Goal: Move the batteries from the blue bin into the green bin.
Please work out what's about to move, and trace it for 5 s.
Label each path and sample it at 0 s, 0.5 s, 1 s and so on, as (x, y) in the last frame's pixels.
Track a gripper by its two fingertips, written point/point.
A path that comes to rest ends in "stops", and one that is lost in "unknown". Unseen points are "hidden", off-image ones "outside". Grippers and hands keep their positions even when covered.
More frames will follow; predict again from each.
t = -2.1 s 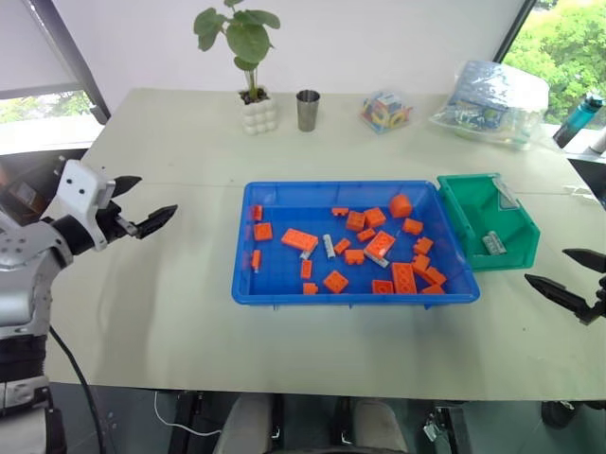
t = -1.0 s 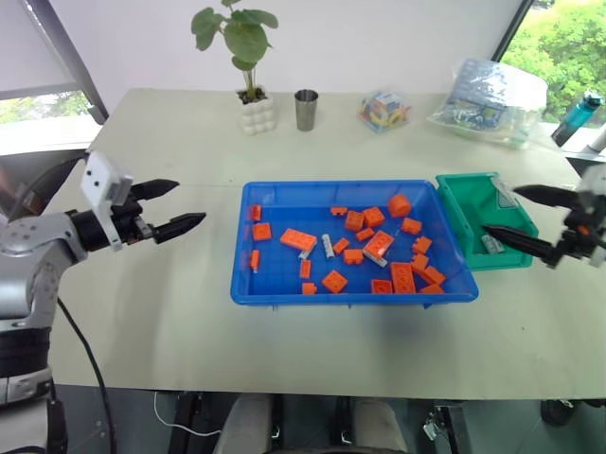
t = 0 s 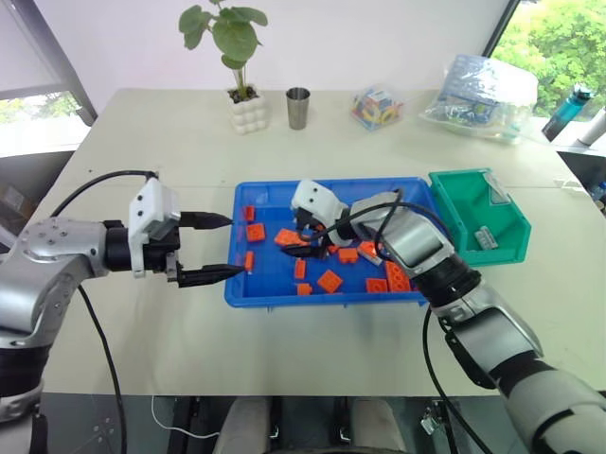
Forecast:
large orange brick: (293, 239) (291, 239) (309, 225) (323, 221) stops
gray battery: hidden (302, 250) (301, 249) (302, 248) (303, 248) (301, 249) (310, 240) (324, 223) hidden hidden hidden
left gripper: (234, 222)/(245, 269) (235, 221)/(248, 268) (240, 221)/(252, 268) (245, 219)/(255, 267) (248, 218)/(257, 266) (249, 218)/(259, 266) (250, 218)/(261, 267) (252, 216)/(264, 263) (257, 215)/(269, 262) (262, 215)/(275, 260) (262, 215)/(276, 260)
right gripper: (294, 223)/(280, 249) (291, 227)/(279, 244) (301, 209)/(288, 230) (310, 212)/(294, 237) (310, 232)/(294, 257) (306, 237)/(291, 260) (312, 229)/(300, 247) (335, 211)/(321, 230) (354, 205)/(337, 231) (374, 199)/(353, 232) (349, 220)/(328, 251)

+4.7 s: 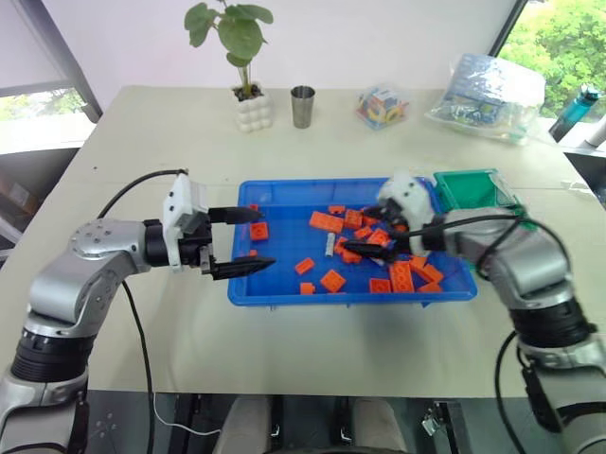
gray battery: (329, 244) (328, 244) (325, 242) (319, 238) (315, 233) (315, 232) (315, 232) (364, 185) hidden hidden (476, 230)
right gripper: (361, 211)/(340, 245) (341, 226)/(320, 256) (330, 233)/(311, 256) (326, 236)/(312, 252) (321, 224)/(312, 244) (322, 223)/(310, 249) (310, 216)/(296, 244) (369, 183)/(360, 194) (398, 188)/(383, 201) (419, 202)/(398, 222) (391, 236)/(371, 254)

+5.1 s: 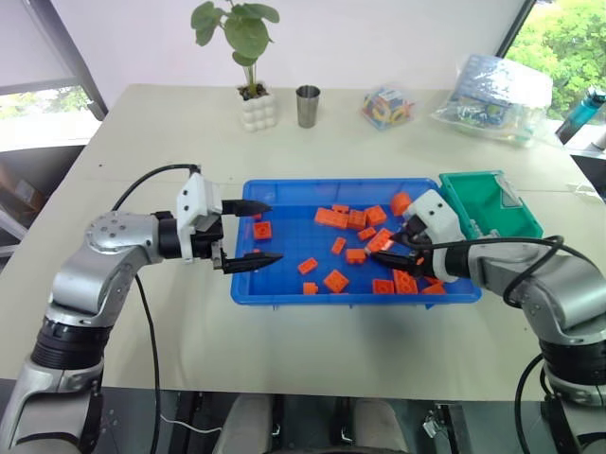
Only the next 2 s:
gray battery: (377, 257) (376, 257) (377, 257) (438, 187) (491, 243)
right gripper: (389, 237)/(369, 255) (397, 253)/(379, 270) (385, 255)/(376, 264) (448, 194)/(438, 201) (511, 205)/(484, 219)

